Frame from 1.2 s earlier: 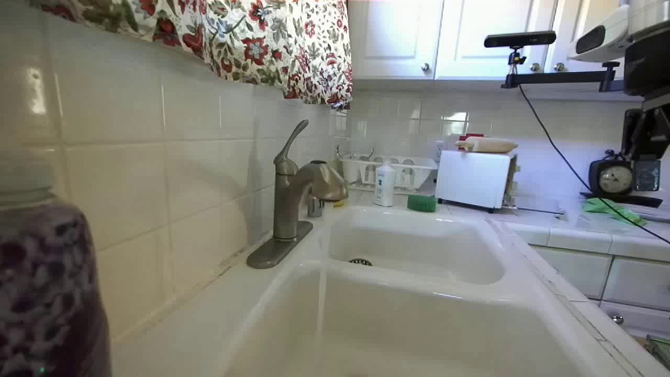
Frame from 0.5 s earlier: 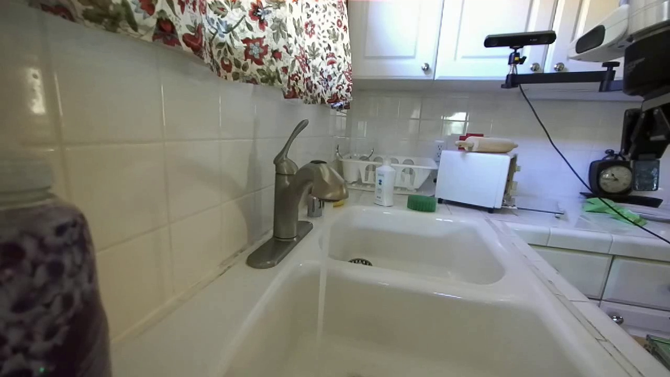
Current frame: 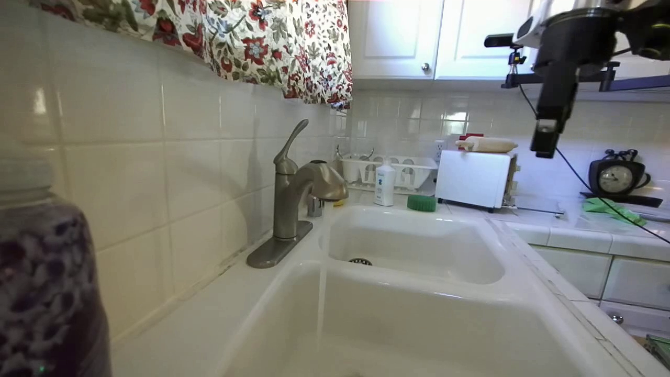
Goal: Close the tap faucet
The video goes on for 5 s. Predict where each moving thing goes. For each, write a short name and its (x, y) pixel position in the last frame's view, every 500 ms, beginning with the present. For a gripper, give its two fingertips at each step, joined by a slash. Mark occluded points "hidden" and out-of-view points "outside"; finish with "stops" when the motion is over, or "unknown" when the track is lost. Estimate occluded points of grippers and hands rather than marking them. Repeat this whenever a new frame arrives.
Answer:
gripper: (544, 158)/(539, 153) (450, 134)/(421, 123) (389, 121)/(356, 105) (386, 120)/(352, 103) (360, 126)/(328, 108) (333, 129)/(308, 115) (323, 132)/(299, 118) (309, 131)/(299, 125) stops

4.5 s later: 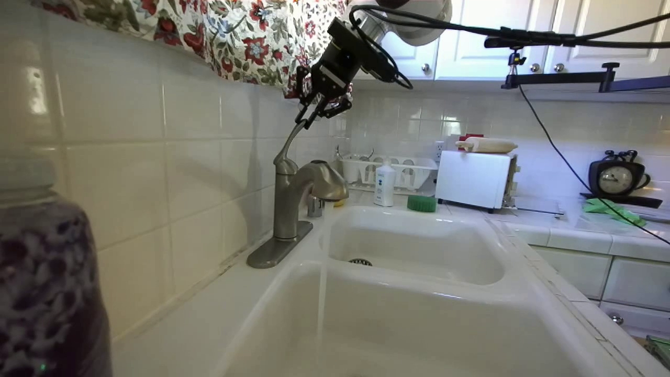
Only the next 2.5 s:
gripper: (306, 129)/(298, 124) (306, 128)/(299, 124) (306, 128)/(298, 123) (305, 126)/(297, 121) (315, 99)/(293, 86) (383, 70)/(338, 50)

